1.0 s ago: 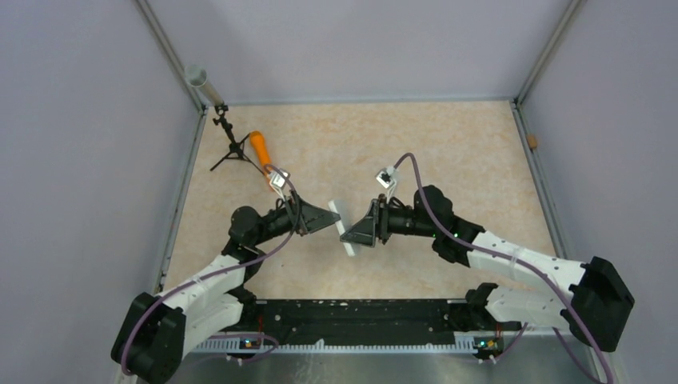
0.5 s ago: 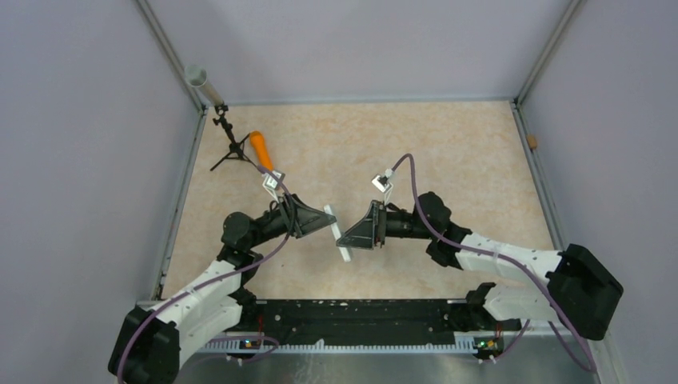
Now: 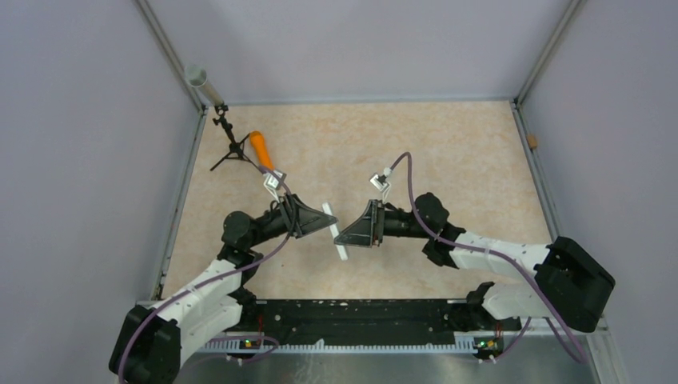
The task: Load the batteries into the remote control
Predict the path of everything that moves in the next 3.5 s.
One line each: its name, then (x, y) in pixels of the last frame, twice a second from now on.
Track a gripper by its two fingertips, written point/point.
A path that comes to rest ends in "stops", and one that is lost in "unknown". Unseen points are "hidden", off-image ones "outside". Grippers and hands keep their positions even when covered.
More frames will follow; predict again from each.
white remote control: (335, 231) (339, 227) (343, 237) (345, 246) stops
robot's left gripper: (337, 217)/(336, 217) (338, 213)/(341, 212) (337, 224)/(350, 222) (339, 234)/(356, 234) (342, 238)/(359, 238) (337, 236)/(365, 237) (333, 213)/(362, 217) (308, 200)/(338, 206)
robot's right gripper: (335, 238)/(336, 236) (352, 240)/(364, 232) (381, 234)/(406, 227) (383, 237)/(411, 229) (384, 237)/(411, 228) (385, 234)/(414, 225) (398, 220)/(429, 218) (405, 216)/(438, 214)

